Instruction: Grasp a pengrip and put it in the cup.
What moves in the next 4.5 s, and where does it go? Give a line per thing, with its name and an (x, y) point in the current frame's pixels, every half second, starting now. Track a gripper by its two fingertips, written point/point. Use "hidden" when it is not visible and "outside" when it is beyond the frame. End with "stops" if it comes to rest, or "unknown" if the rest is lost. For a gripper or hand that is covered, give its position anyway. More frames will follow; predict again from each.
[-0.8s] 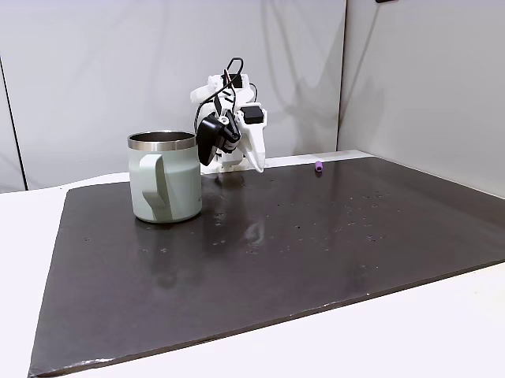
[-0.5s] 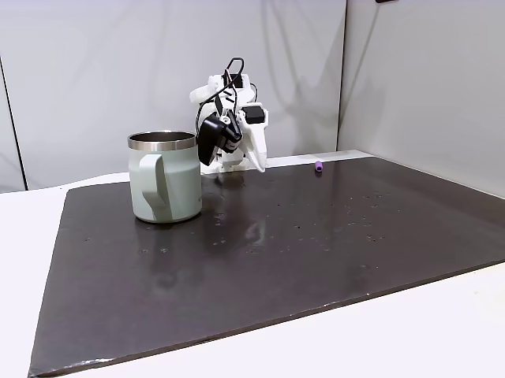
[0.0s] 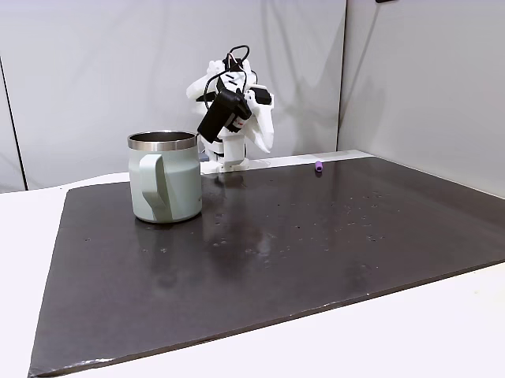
purple pen grip: (319, 166) (319, 166) (319, 166) (319, 166) (319, 166) (317, 166) (314, 164) (301, 143) (230, 110) (163, 92)
white robot gripper: (267, 153)/(269, 151) (297, 118)/(302, 115) (303, 134)/(323, 129) (309, 151)/(333, 149) (307, 167)/(328, 168) (309, 167)/(323, 167) (310, 166)/(318, 165) (297, 146)/(306, 144) (229, 111)/(238, 112) (165, 93)/(171, 97)

